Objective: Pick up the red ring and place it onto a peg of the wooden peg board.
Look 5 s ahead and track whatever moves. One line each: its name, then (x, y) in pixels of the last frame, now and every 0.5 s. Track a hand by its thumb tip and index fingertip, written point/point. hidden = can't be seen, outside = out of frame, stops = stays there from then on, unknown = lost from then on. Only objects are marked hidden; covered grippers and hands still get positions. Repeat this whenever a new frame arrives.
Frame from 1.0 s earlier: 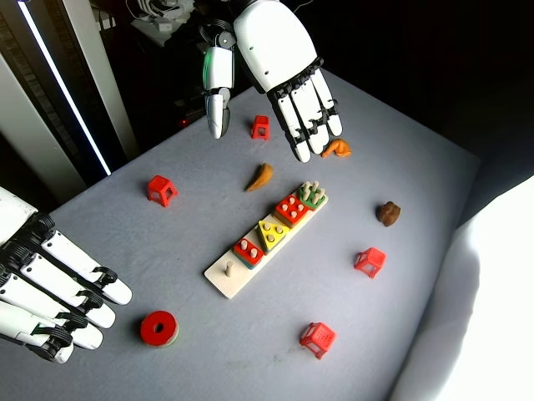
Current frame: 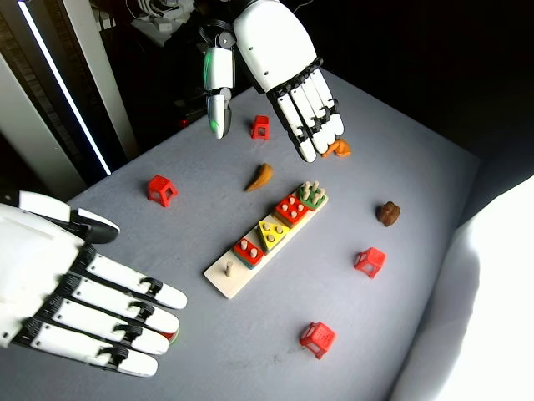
left robot hand: (117, 231)/(184, 302) (104, 294)/(202, 343) (129, 311)/(216, 339) (136, 319)/(214, 343) (141, 322)/(197, 335) (145, 325)/(180, 327) (159, 314)/(193, 315) (190, 286)/(225, 288) (217, 256)/(250, 258) stops

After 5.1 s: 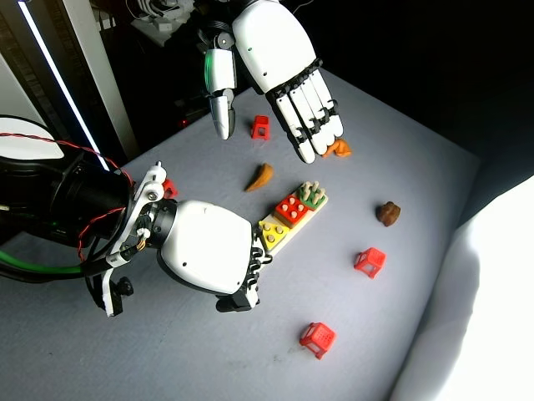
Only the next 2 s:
left robot hand: (219, 260)/(252, 259) (216, 267)/(284, 272) (201, 265)/(285, 286) (129, 248)/(216, 269) (69, 253)/(151, 274)

